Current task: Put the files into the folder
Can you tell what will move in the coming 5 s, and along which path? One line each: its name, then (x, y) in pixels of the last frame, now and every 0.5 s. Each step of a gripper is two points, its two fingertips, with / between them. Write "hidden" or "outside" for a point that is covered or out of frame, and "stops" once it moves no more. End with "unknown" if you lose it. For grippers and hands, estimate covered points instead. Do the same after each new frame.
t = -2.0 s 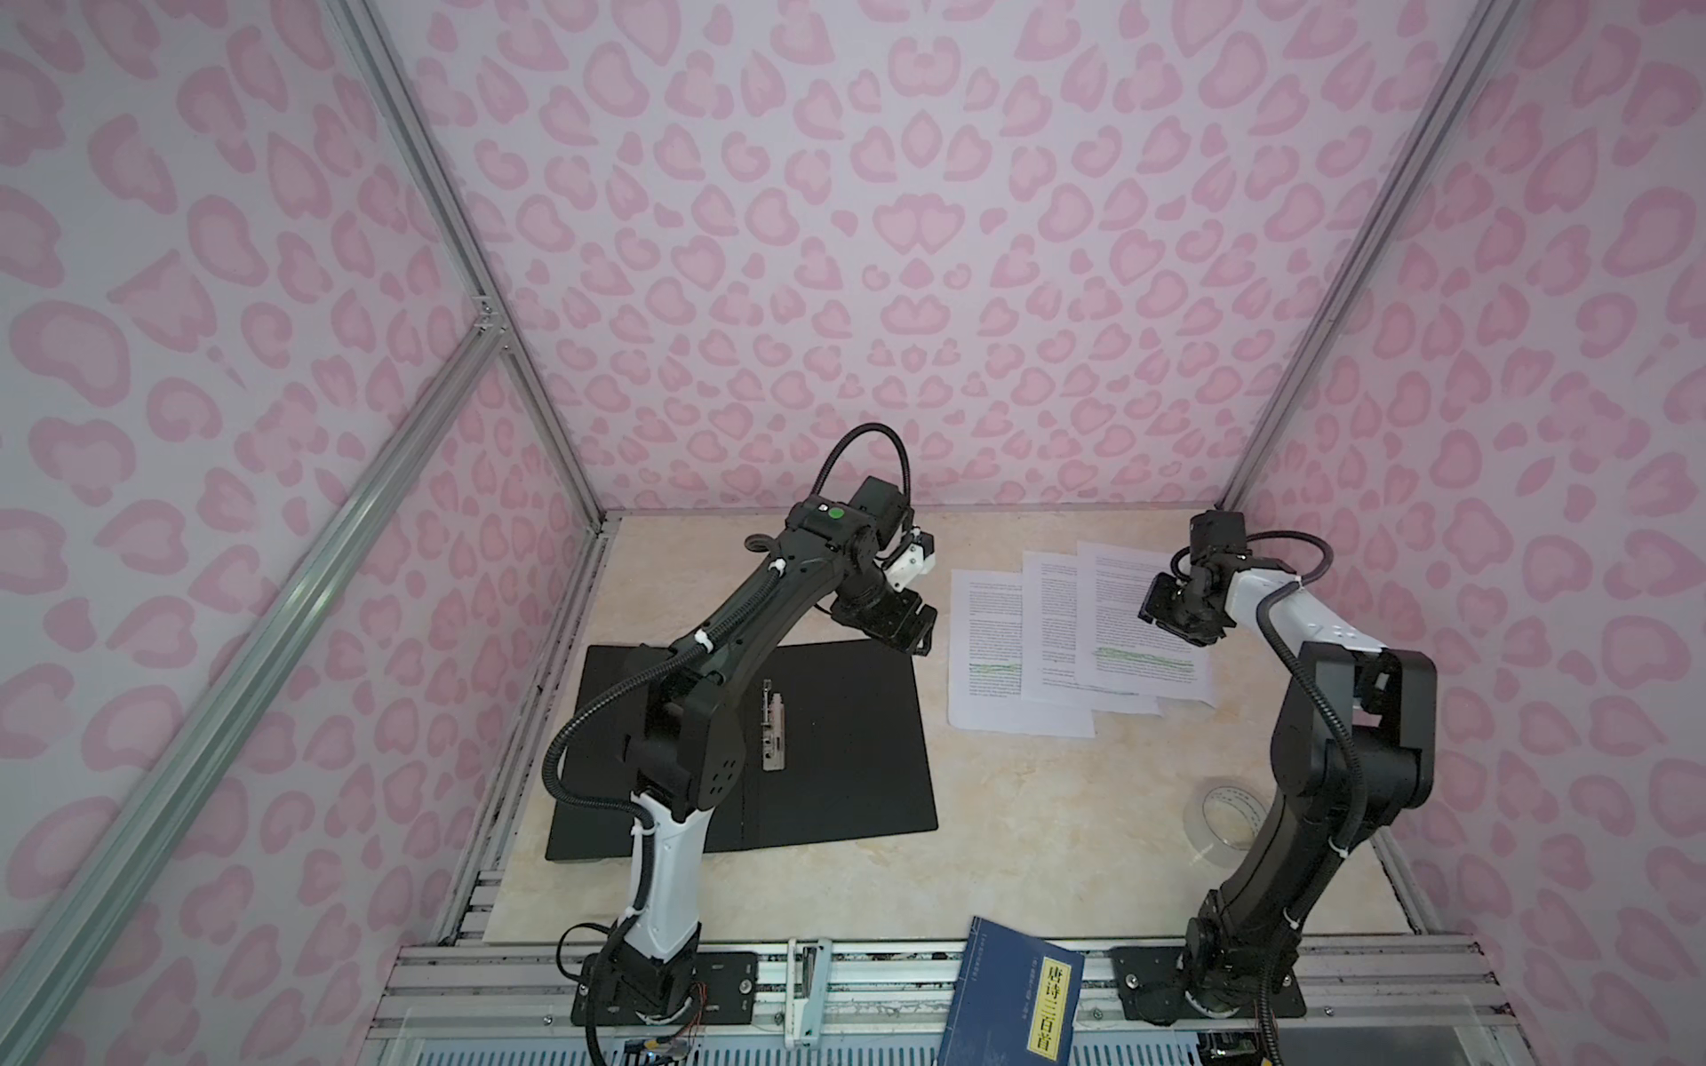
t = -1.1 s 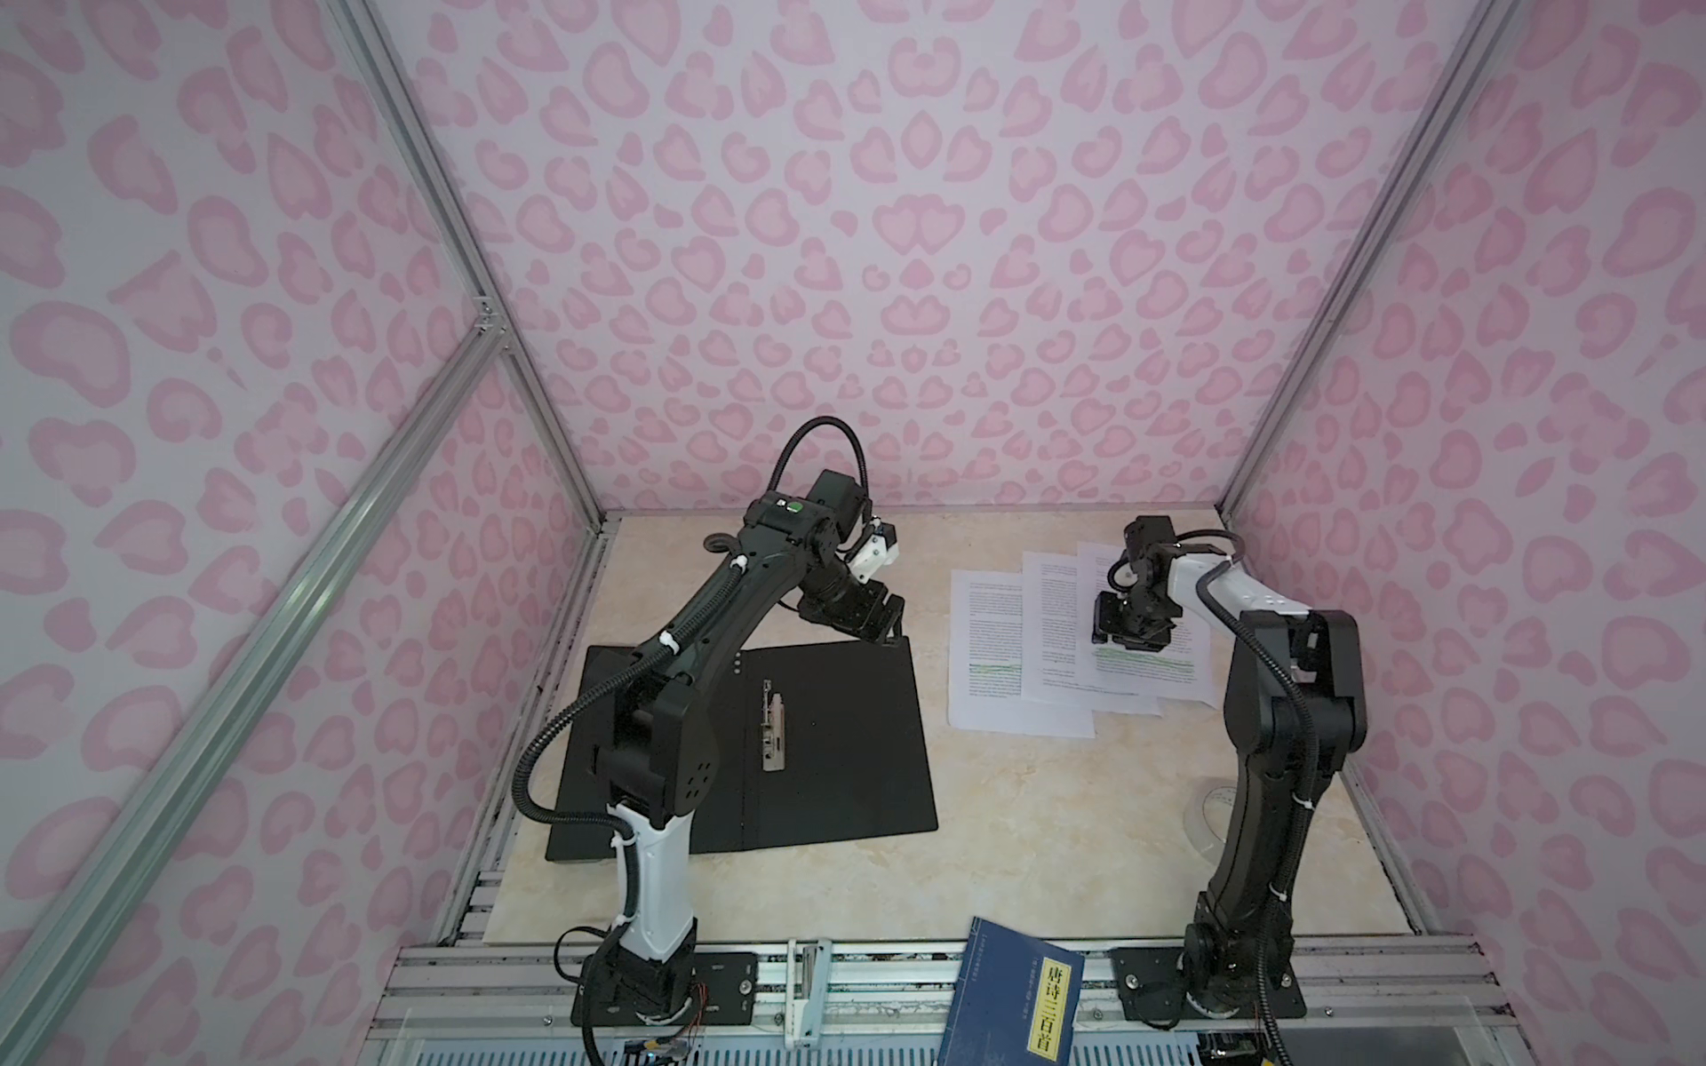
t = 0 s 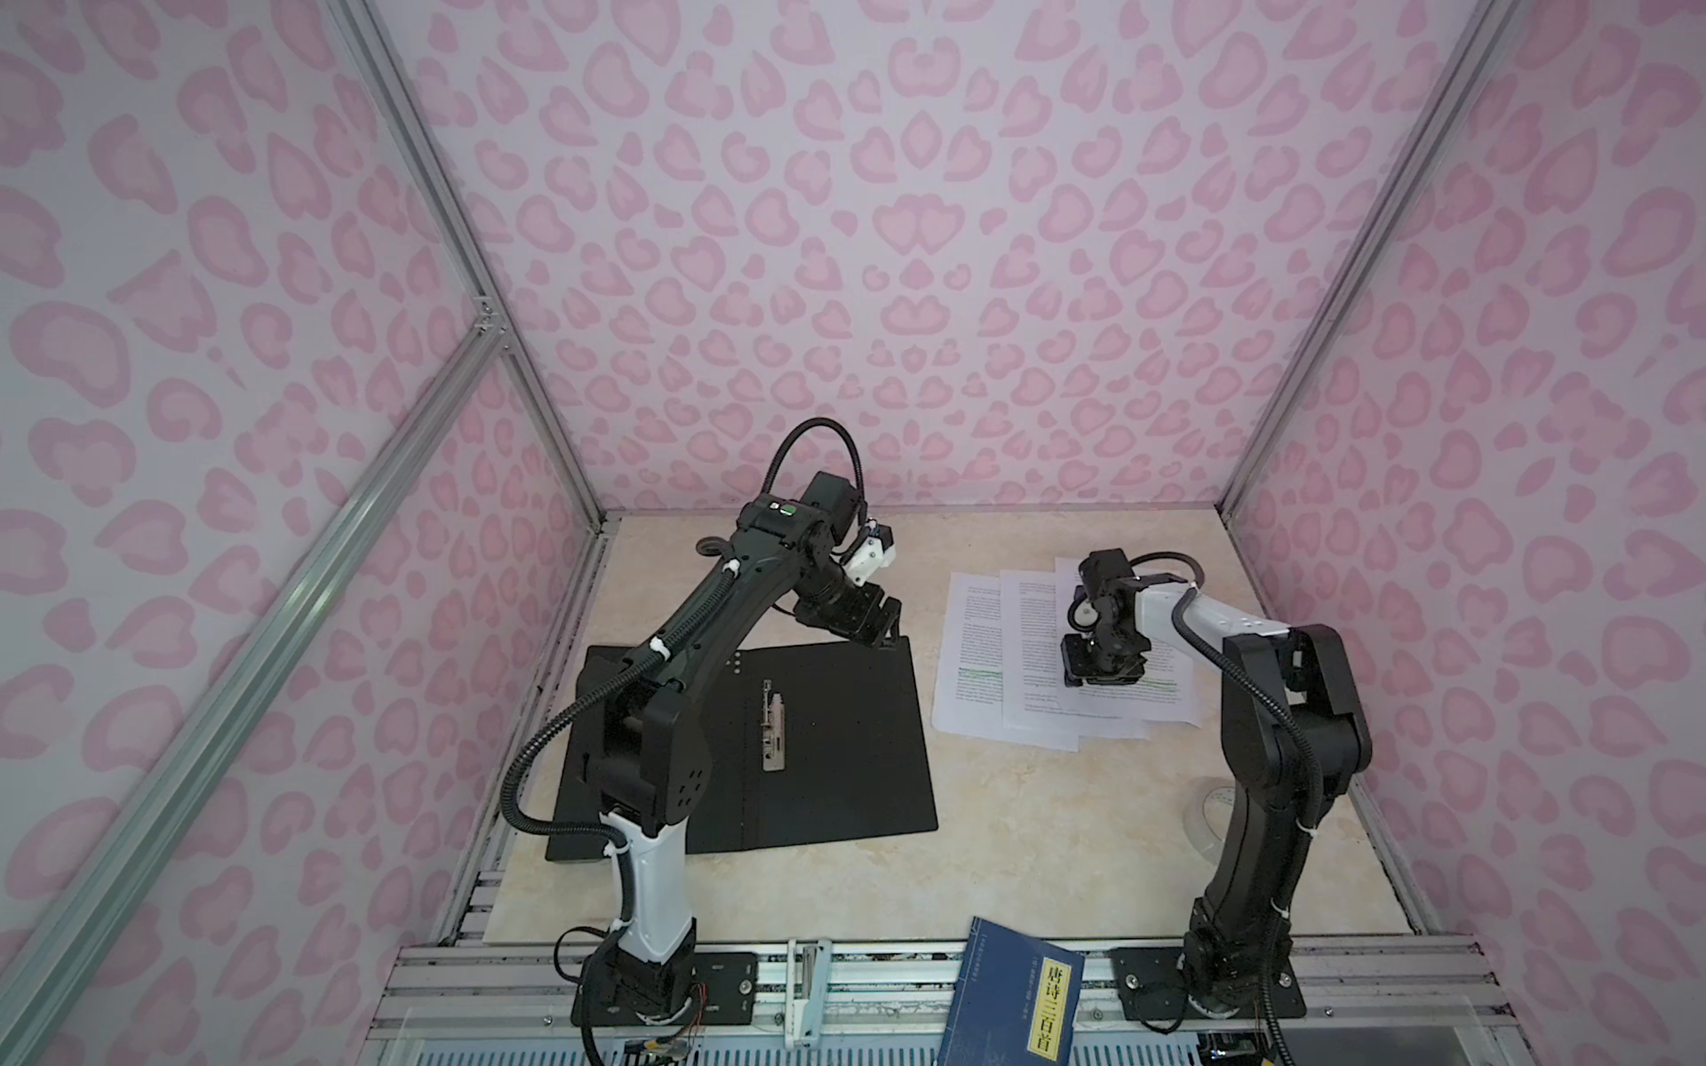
printed sheet with green highlight near the bottom: (1125, 637) (1115, 655) (1106, 669) (1107, 669) (1109, 669) (1112, 669) (1115, 669) (1115, 652) (1111, 609) (1091, 573) (997, 595)
plain printed sheet: (1072, 650) (1058, 665) (1048, 677) stops
robot's left gripper: (845, 627)/(895, 644) (847, 629)/(897, 645) (849, 628)/(898, 643) (850, 624)/(899, 640) (849, 624)/(899, 640) (849, 626)/(898, 642) (848, 626)/(897, 642) (848, 622)/(897, 638) (831, 602)/(883, 617) (765, 571)/(819, 575) (739, 564)/(793, 562)
robot's right gripper: (1066, 686)/(1098, 686) (1043, 700)/(1075, 702) (1139, 687)/(1174, 705) (1154, 711)/(1190, 729) (1153, 718)/(1189, 735) (1162, 729)/(1190, 741) (1169, 724)/(1188, 732) (1176, 706)/(1178, 706) (1163, 659)/(1164, 659) (1103, 579)/(1105, 579) (1001, 592)/(1003, 592)

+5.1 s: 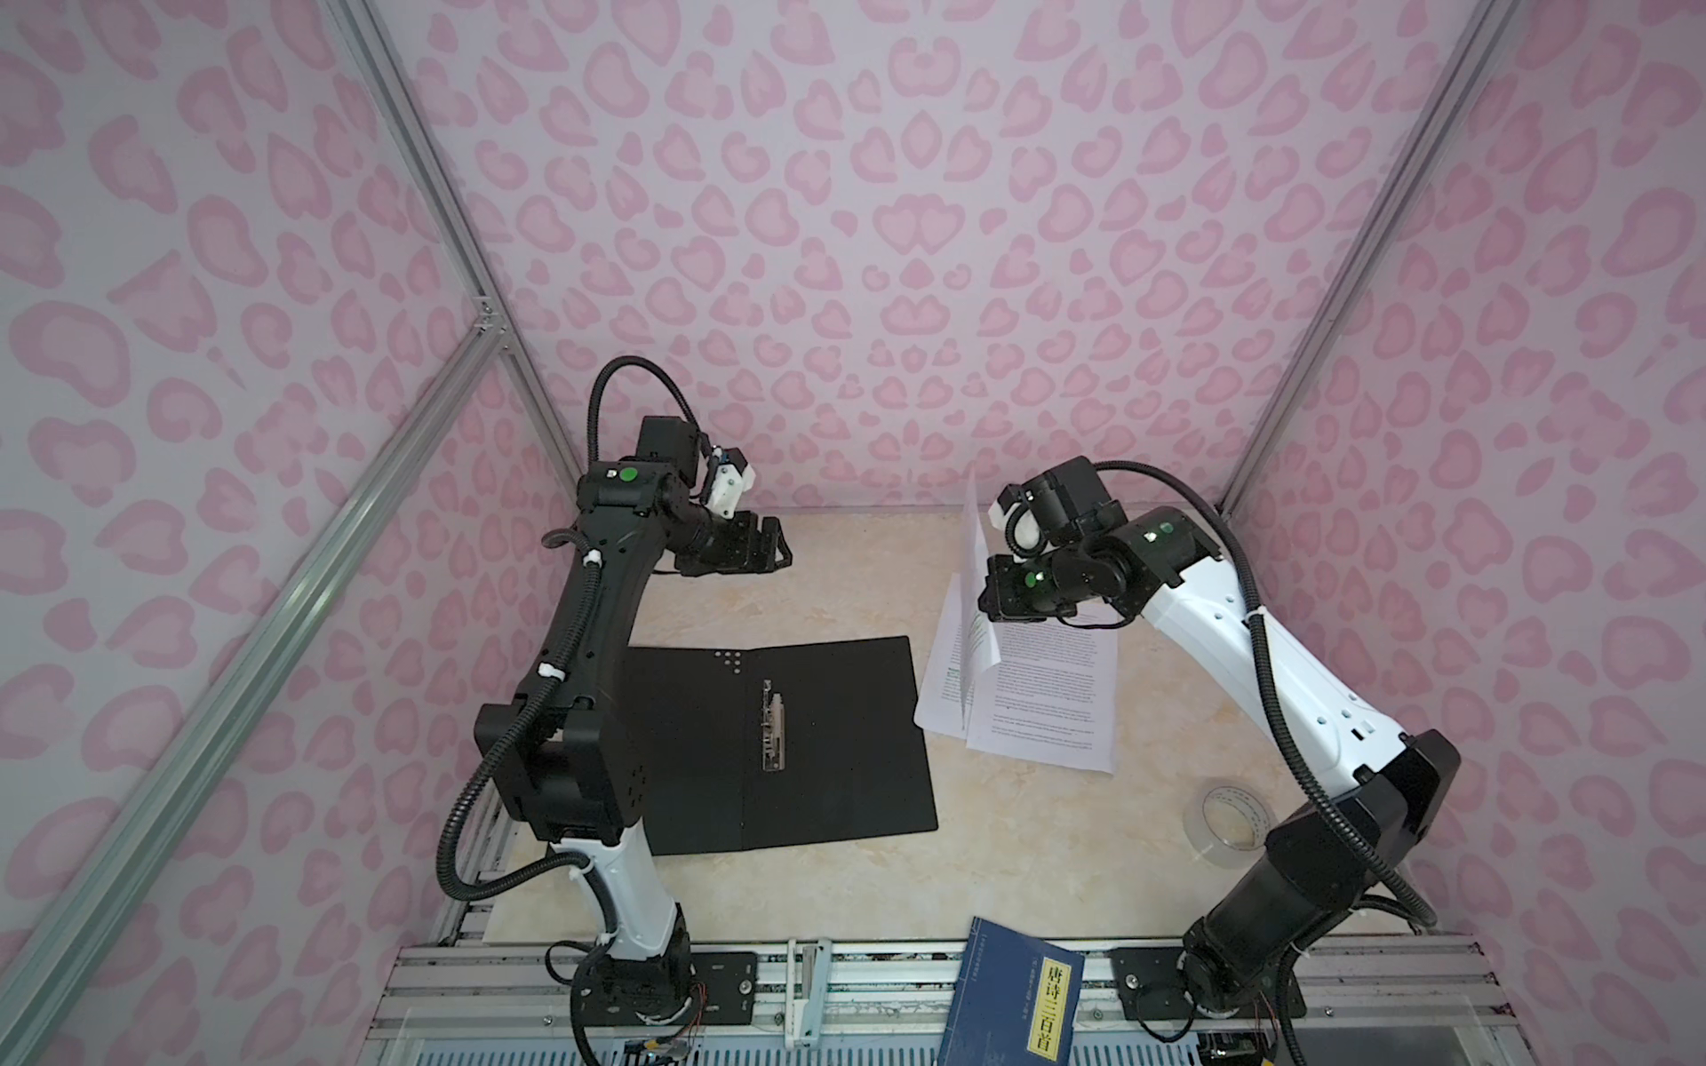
printed sheet with green highlight near the bottom: (976, 602) (893, 646) (853, 688) (853, 721) (851, 729) stops
robot's left gripper: (736, 563)/(790, 561) (732, 566)/(786, 562) (735, 567)/(789, 562) (738, 570)/(791, 564) (741, 570)/(793, 564) (744, 571)/(795, 564) (744, 573)/(795, 565) (745, 574)/(796, 566) (768, 599)/(815, 594) (774, 608)/(821, 605) (778, 609)/(825, 608)
robot's right gripper: (981, 604)/(983, 604) (890, 636)/(892, 636) (896, 693)/(898, 694) (911, 720)/(914, 722) (906, 733)/(909, 735) (907, 754)/(909, 756) (893, 753)/(907, 762) (898, 751)/(920, 760) (930, 783)/(953, 785) (907, 827)/(940, 818) (899, 830)/(931, 816)

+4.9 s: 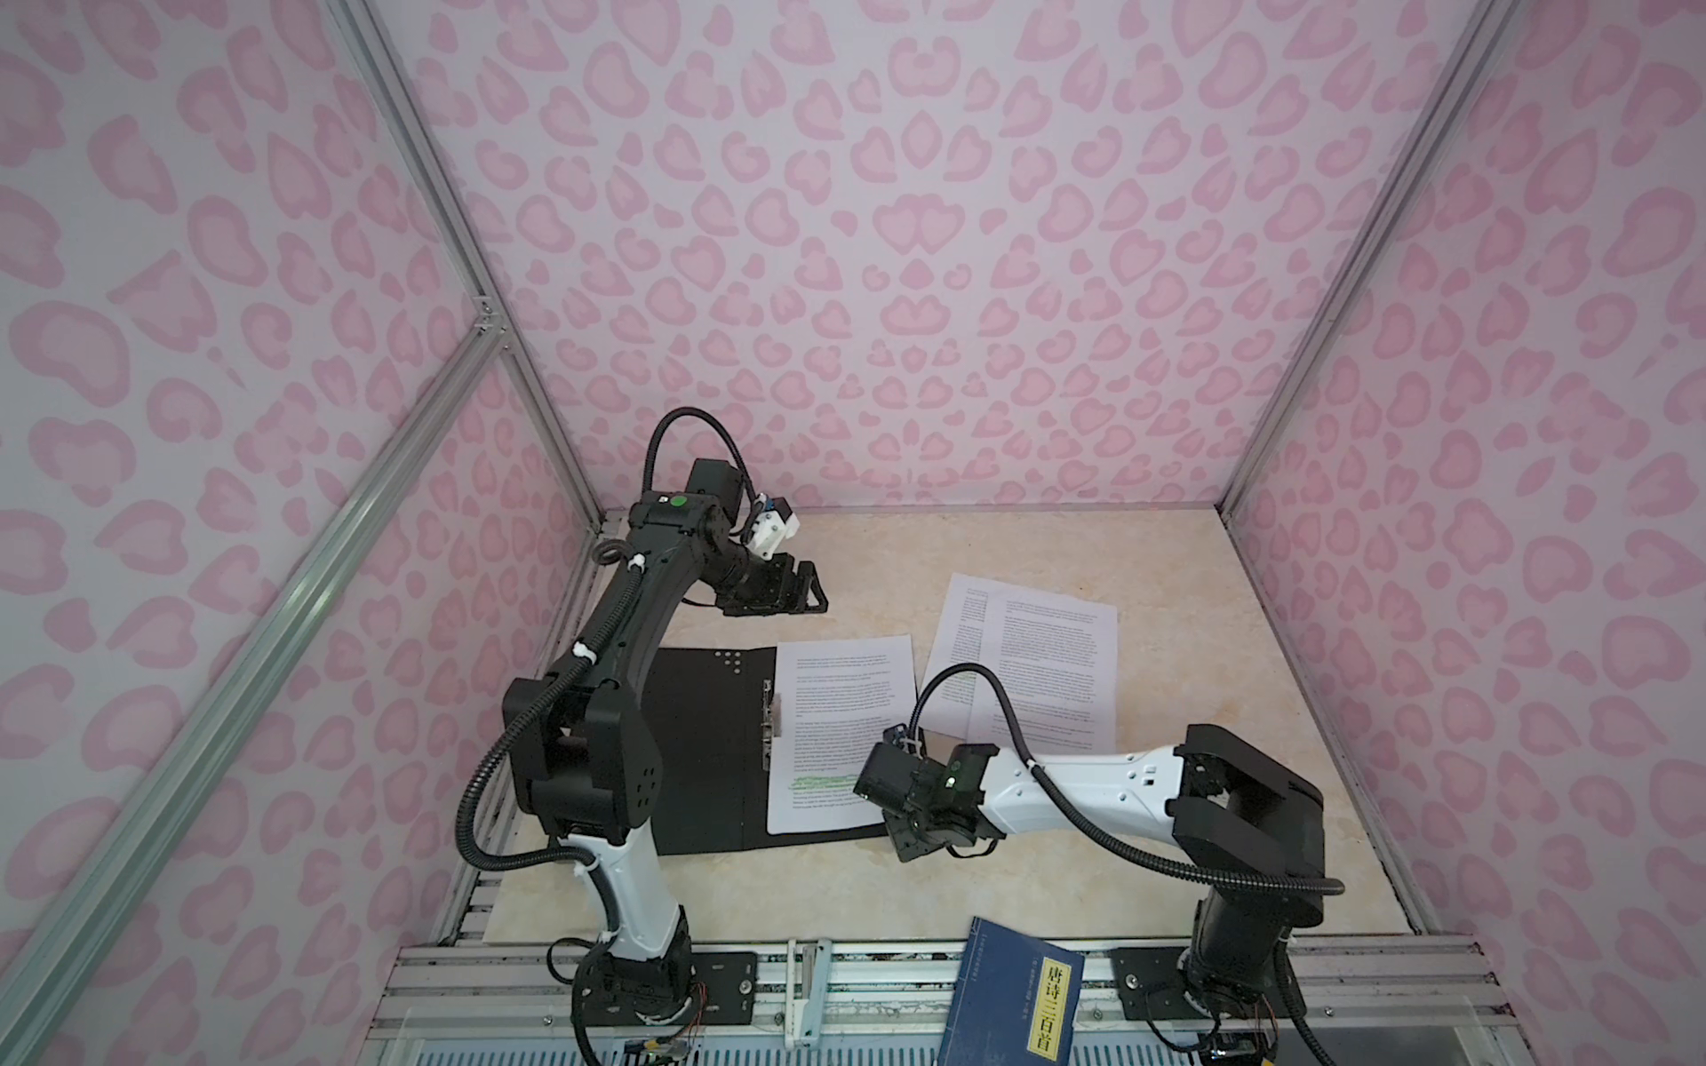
robot's left gripper: (778, 610)/(825, 607) (780, 611)/(828, 609) (780, 611)/(828, 610) (780, 612)/(829, 612) (793, 620)/(841, 624) (814, 657)/(859, 665) (826, 674)/(870, 681) stops
robot's right gripper: (900, 832)/(932, 819) (915, 817)/(947, 802) (926, 817)/(954, 801) (912, 783)/(937, 780) (924, 718)/(948, 722) (920, 676)/(939, 683) (912, 685)/(928, 691) (906, 696)/(922, 702) (900, 695)/(914, 702) (903, 699)/(915, 706) (906, 682)/(917, 689)

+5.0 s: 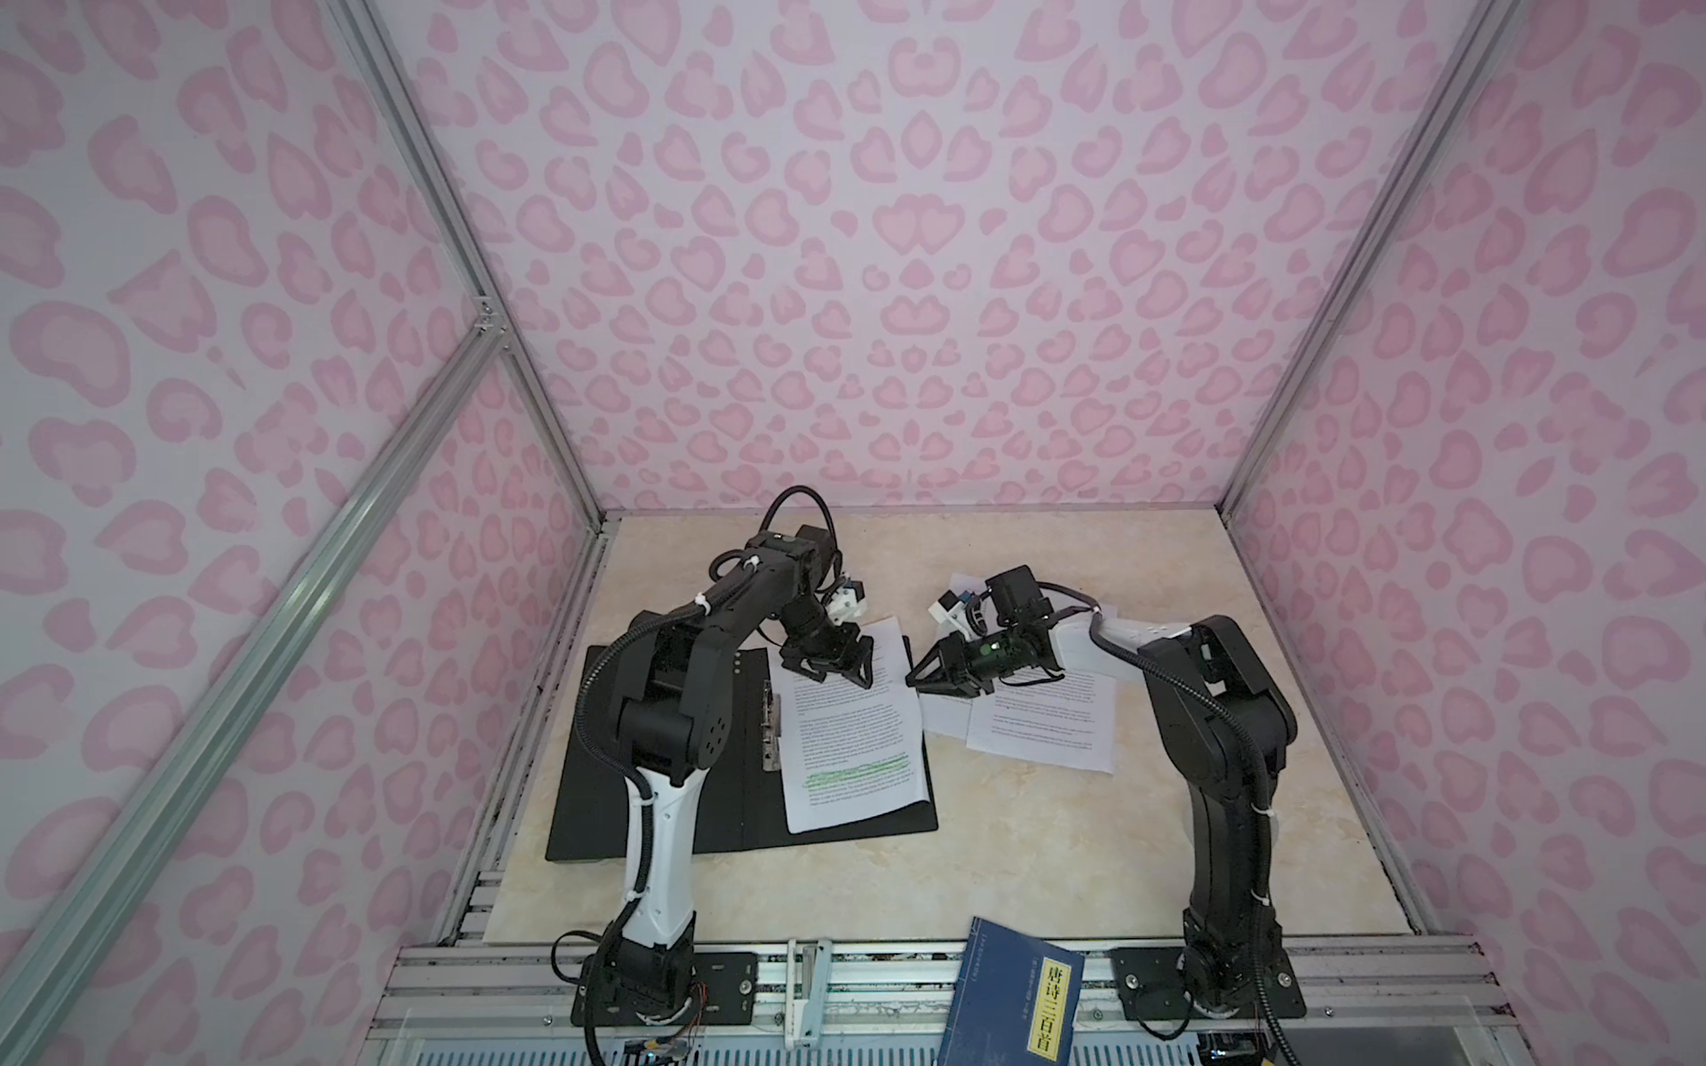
robot's left gripper: (826, 679)/(870, 685) (824, 668)/(868, 675) (823, 666)/(867, 673) (823, 665)/(867, 673) (824, 655)/(868, 664) (803, 625)/(849, 633) (776, 630)/(823, 635) stops
robot's right gripper: (906, 682)/(917, 689) (917, 723)/(928, 726) (907, 758)/(917, 762) (901, 773)/(911, 776) (895, 797)/(906, 800) (889, 729)/(901, 730) (871, 623)/(885, 624) (862, 624)/(878, 621) (865, 623)/(881, 620) (869, 616)/(885, 613) (878, 629)/(893, 626)

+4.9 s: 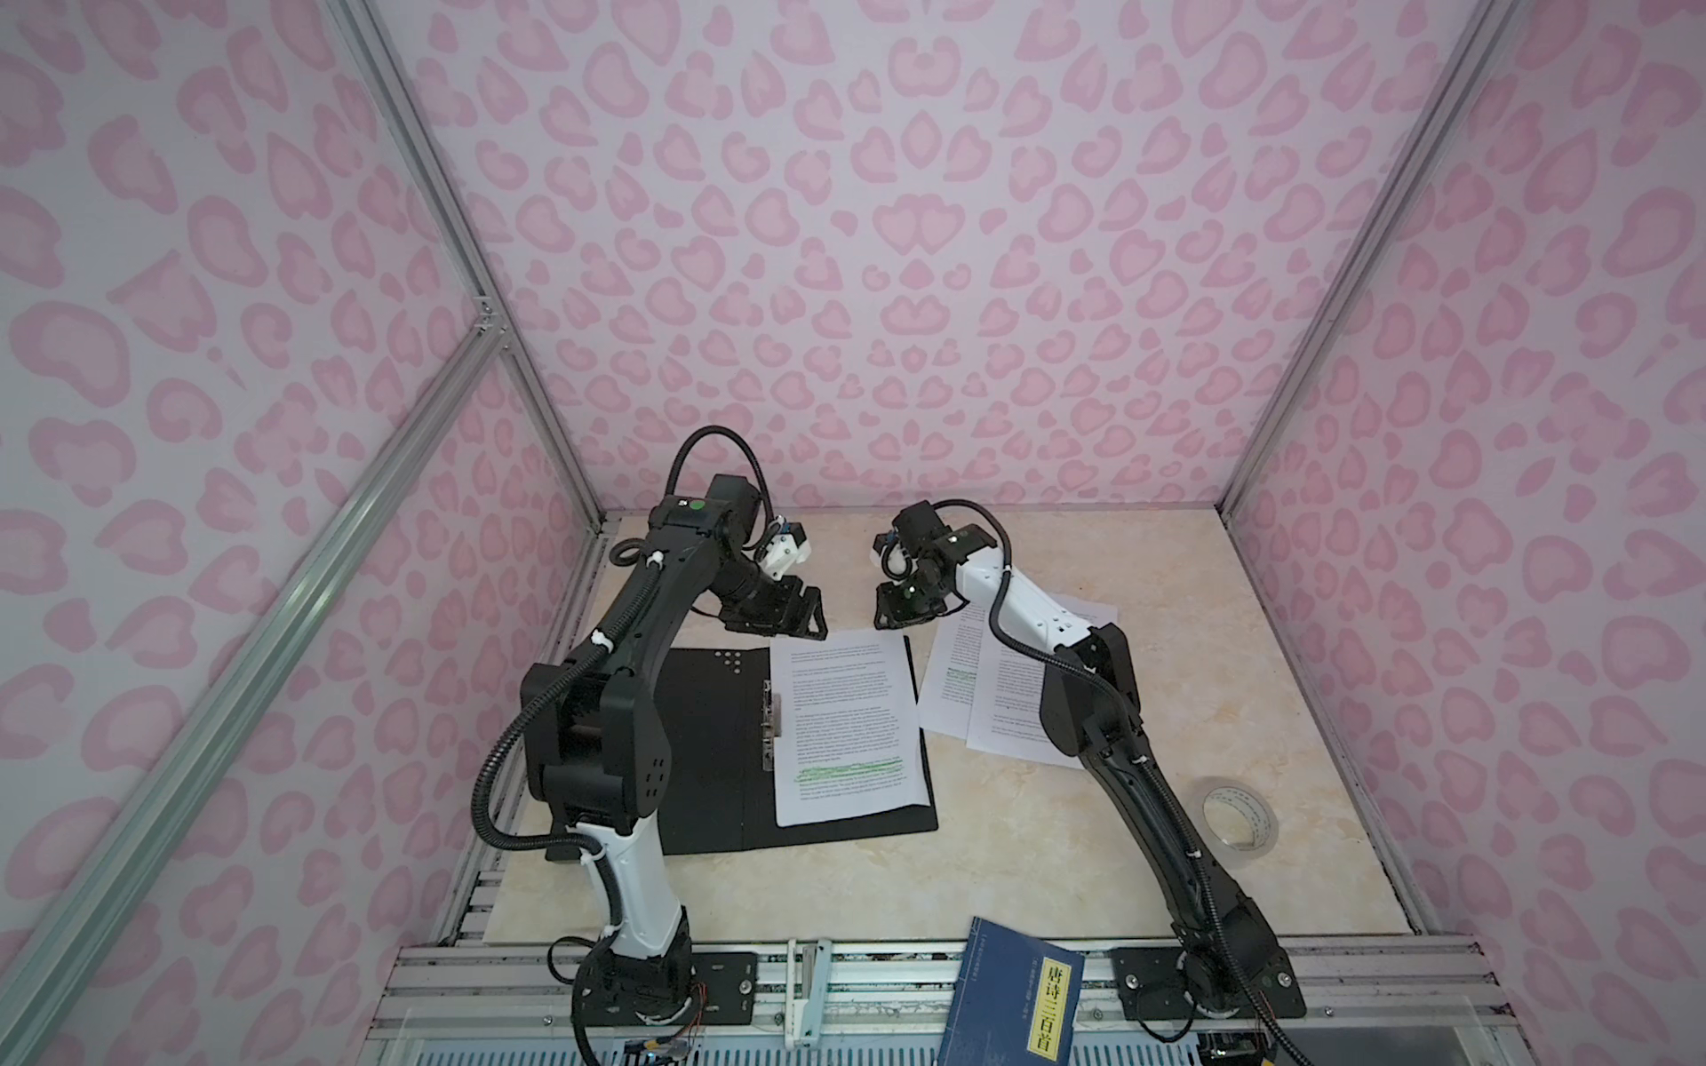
robot's left gripper: (777, 632)/(824, 635) (779, 631)/(825, 634) (778, 628)/(825, 630) (772, 624)/(818, 627) (770, 623)/(817, 625) (770, 623)/(816, 625) (764, 610)/(811, 614) (817, 674)/(860, 689) (841, 710)/(877, 725) (841, 724)/(876, 738) (837, 731)/(873, 744)
robot's right gripper: (876, 626)/(891, 622) (882, 636)/(897, 632) (874, 616)/(890, 614) (847, 623)/(862, 622) (826, 635)/(840, 633) (820, 640)/(833, 639) (845, 565)/(859, 564) (919, 685)/(933, 685) (909, 786)/(923, 788) (888, 798)/(901, 801) (897, 818)/(909, 820)

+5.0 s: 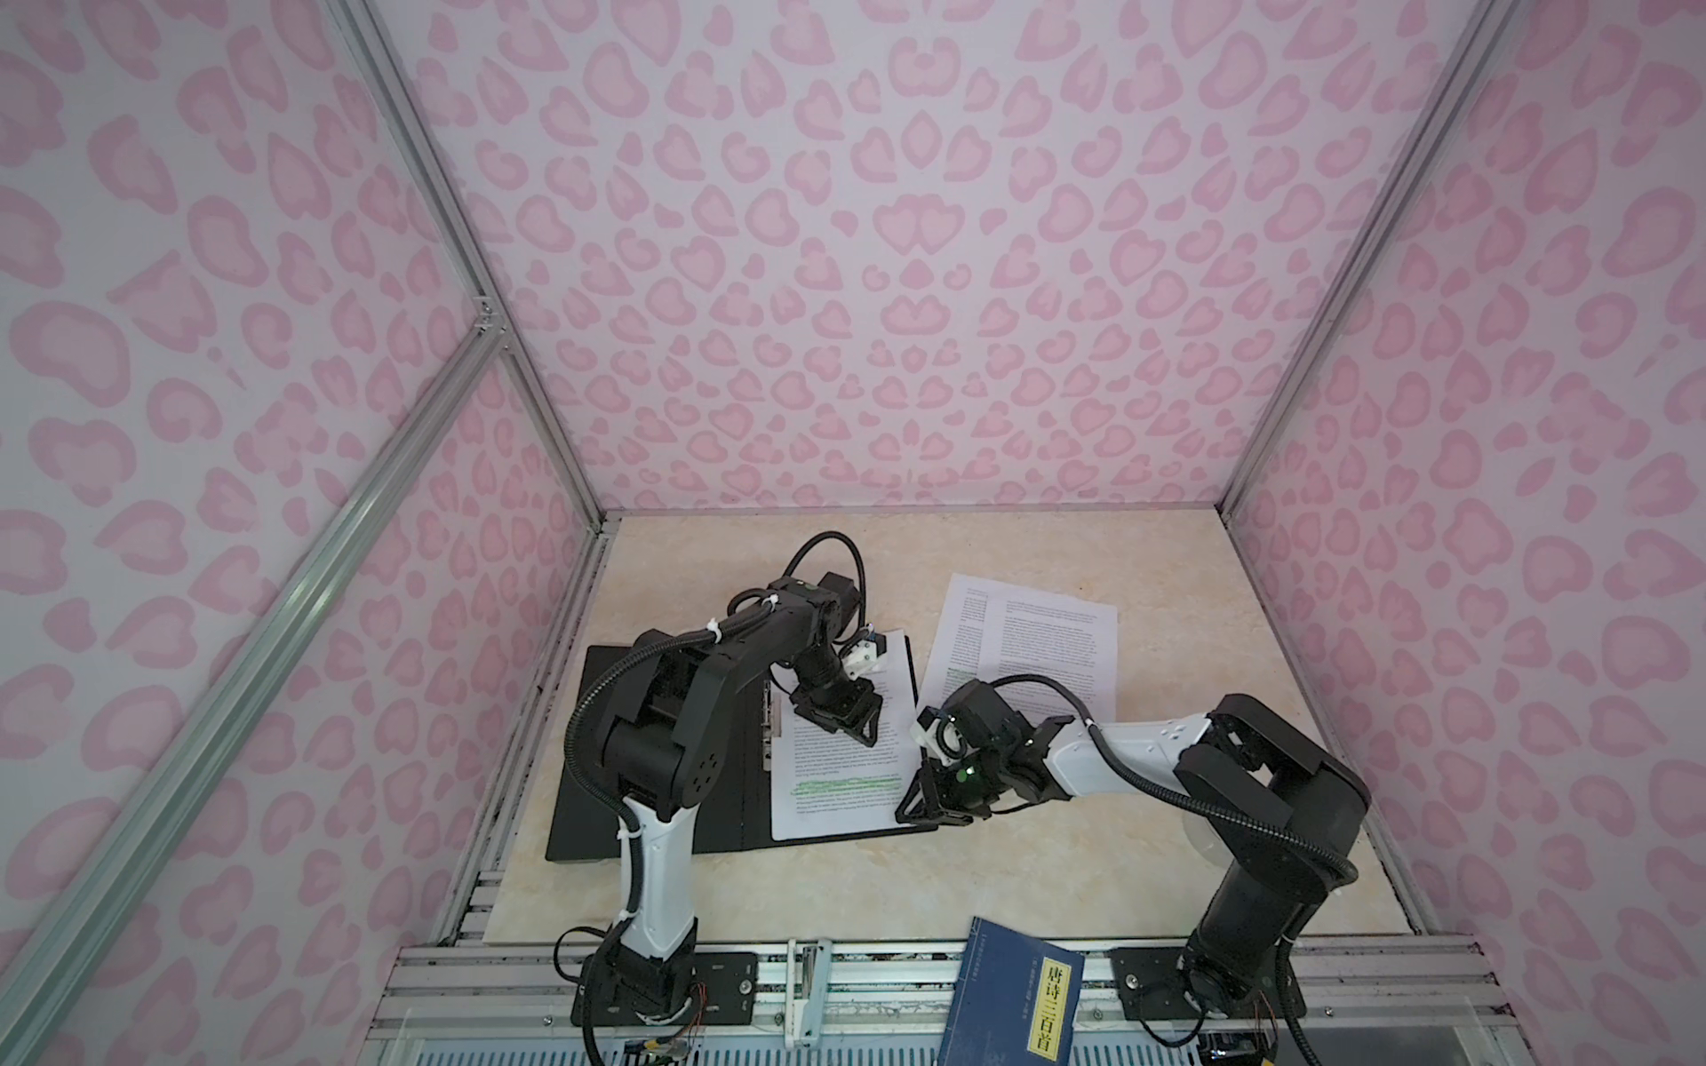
robot's left gripper: (837, 731)/(873, 744) (836, 732)/(872, 745) (839, 703)/(877, 718) (882, 657)/(923, 678) (948, 678)/(988, 698) (959, 695)/(999, 713) (966, 699)/(1007, 715) (975, 705)/(1015, 718) (976, 699)/(1016, 714) (973, 693)/(1013, 708) (981, 704)/(1022, 717)
robot's right gripper: (897, 818)/(909, 820) (896, 818)/(908, 820) (888, 773)/(902, 774) (1020, 702)/(1043, 709) (1139, 732)/(1164, 751) (1127, 730)/(1151, 749) (1119, 723)/(1143, 741) (1103, 720)/(1129, 733) stops

